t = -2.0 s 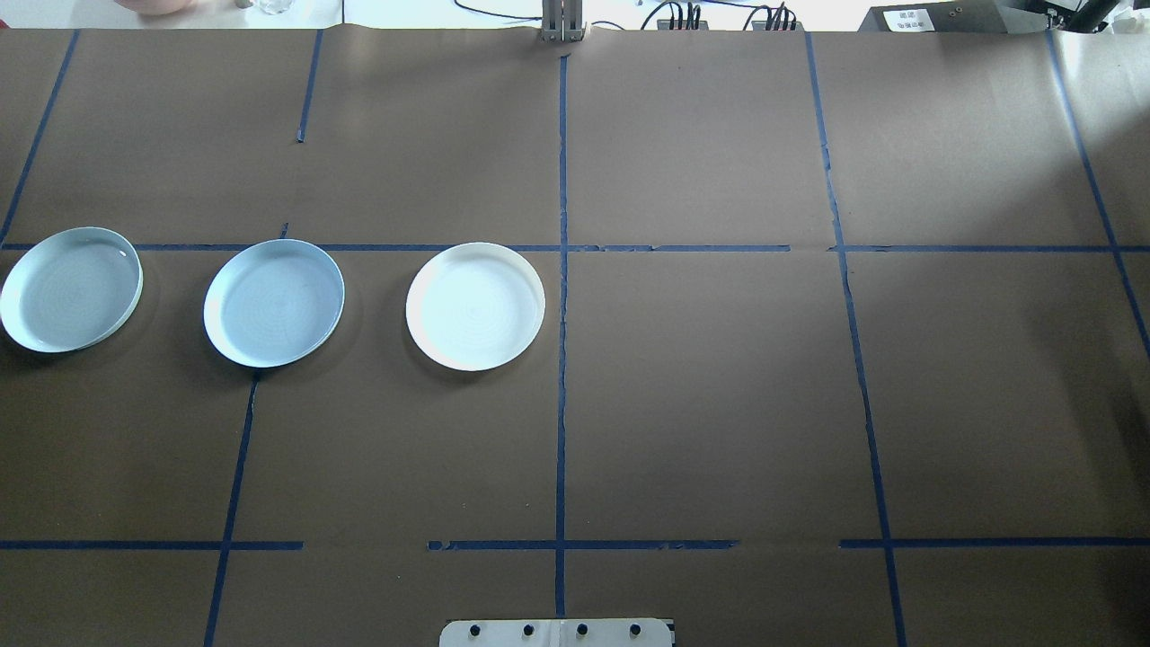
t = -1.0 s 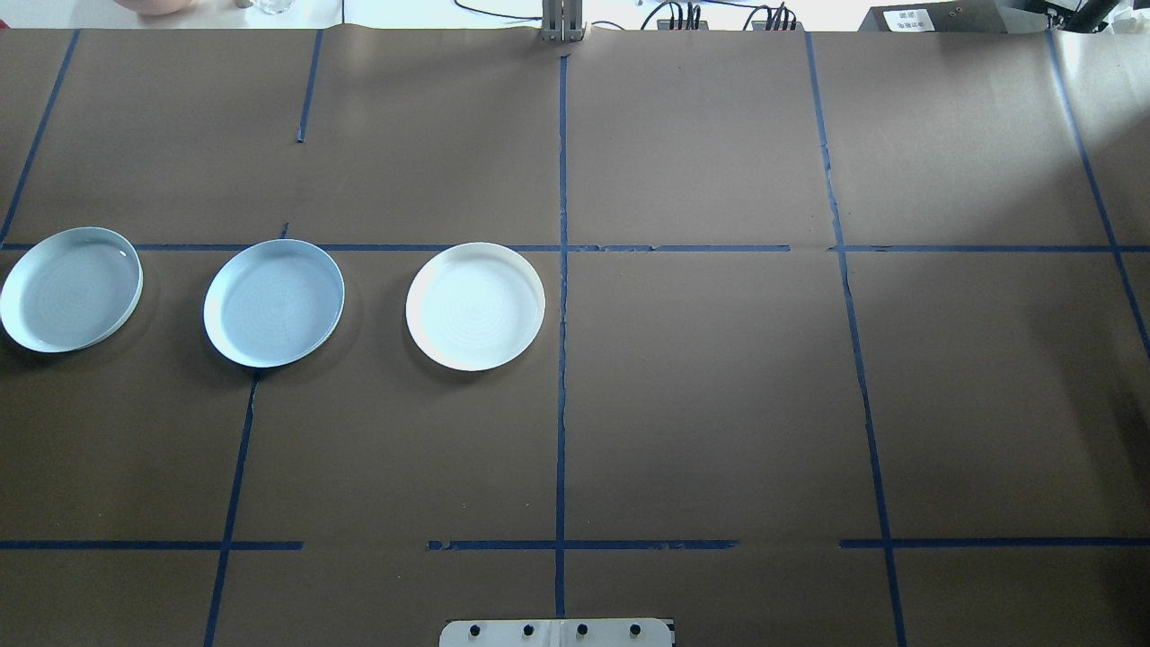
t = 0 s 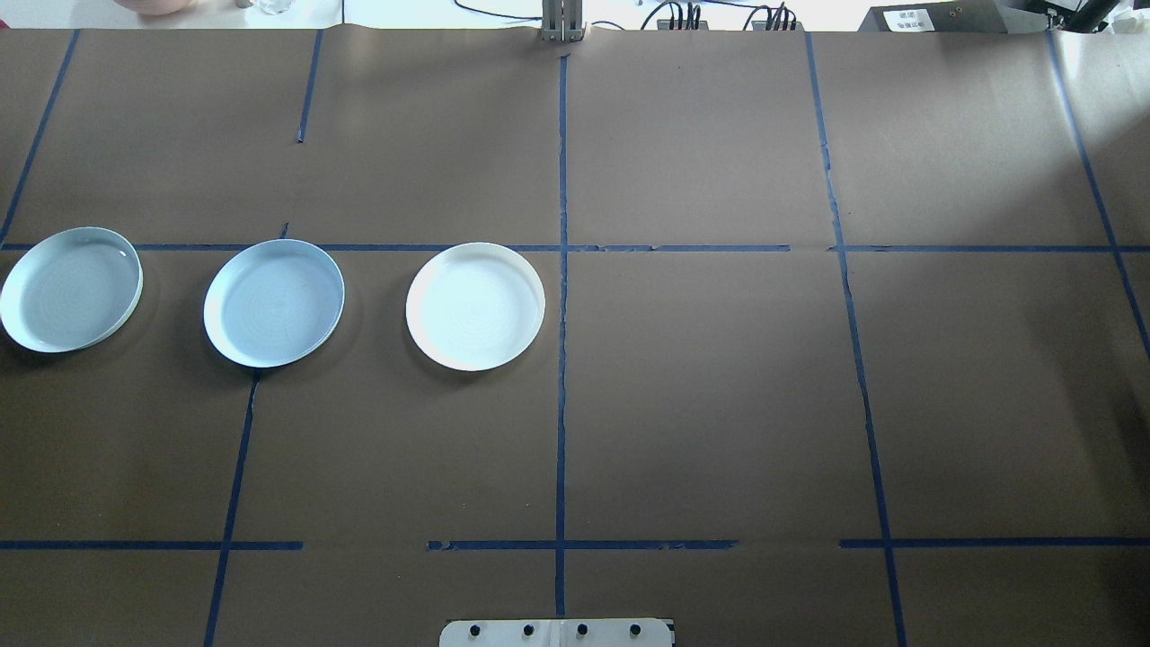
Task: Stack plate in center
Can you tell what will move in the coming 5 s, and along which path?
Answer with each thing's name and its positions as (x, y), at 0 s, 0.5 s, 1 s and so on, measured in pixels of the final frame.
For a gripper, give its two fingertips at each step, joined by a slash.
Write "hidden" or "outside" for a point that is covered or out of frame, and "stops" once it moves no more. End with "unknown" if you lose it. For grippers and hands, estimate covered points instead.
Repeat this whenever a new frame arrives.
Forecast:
pale blue plate: (70, 289) (70, 289) (70, 289) (70, 289) (70, 289) (72, 293) (77, 288) (139, 272) (220, 283) (253, 299) (269, 306)
robot gripper: outside outside outside (16, 271)/(0, 288) (26, 285)/(3, 296) (20, 287)/(13, 291) (22, 280)/(14, 284) (83, 267)/(76, 273) (161, 279)/(154, 284) (195, 293)/(187, 298) (211, 299)/(203, 304)

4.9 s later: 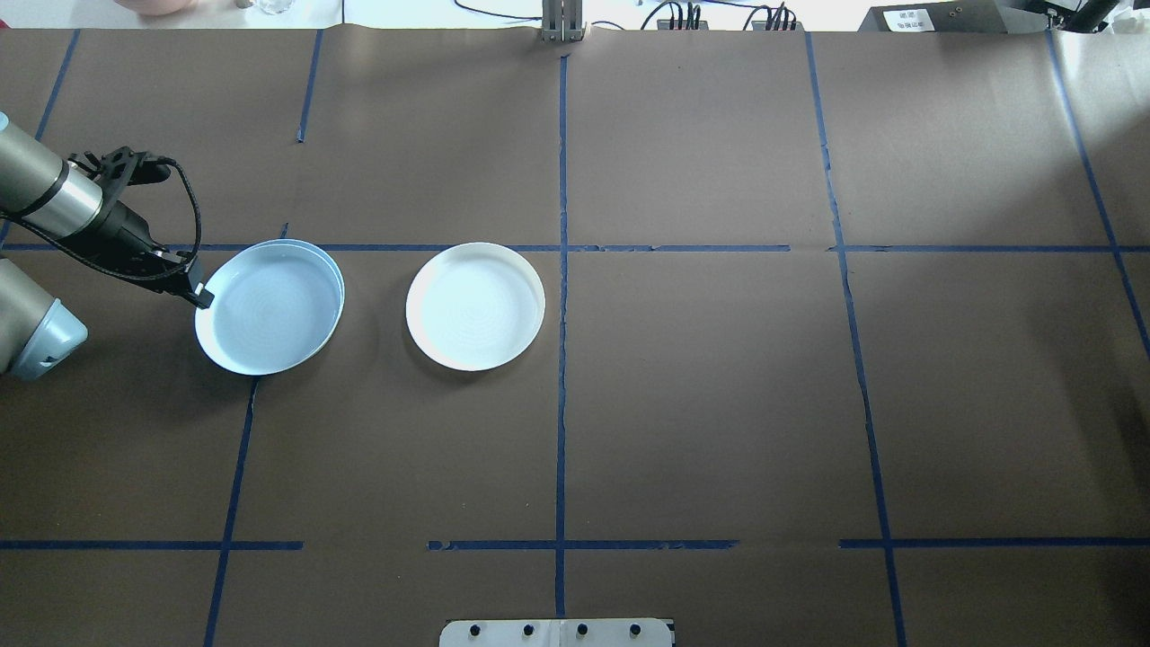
white plate: (474, 306) (474, 306) (474, 306) (474, 306) (474, 306) (474, 306) (474, 306) (474, 306) (476, 308) (413, 244) (323, 231)
robot gripper: (212, 300)/(203, 306) (209, 294)/(201, 299) (208, 291)/(200, 298) (239, 271)/(181, 277) (315, 257)/(257, 265) (396, 268)/(337, 280) (426, 288)/(368, 298) (427, 309)/(397, 315) (419, 311)/(409, 315) (352, 246)/(345, 250) (262, 231)/(254, 237)

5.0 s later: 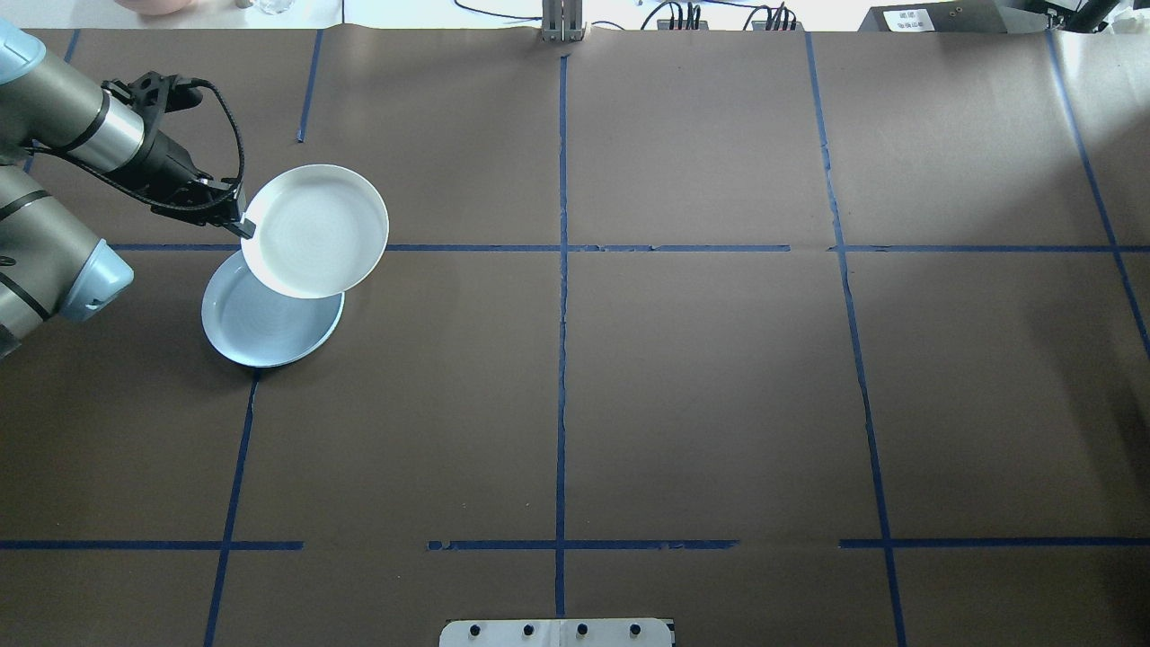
white plate: (314, 230) (292, 243) (276, 247) (266, 273) (270, 293) stops
robot gripper: (253, 230)/(246, 235) (231, 241)/(224, 245) (215, 245)/(208, 249) (203, 263)/(189, 268) (202, 270)/(177, 276) (201, 269)/(152, 274) (145, 257)/(86, 258) outside outside outside outside

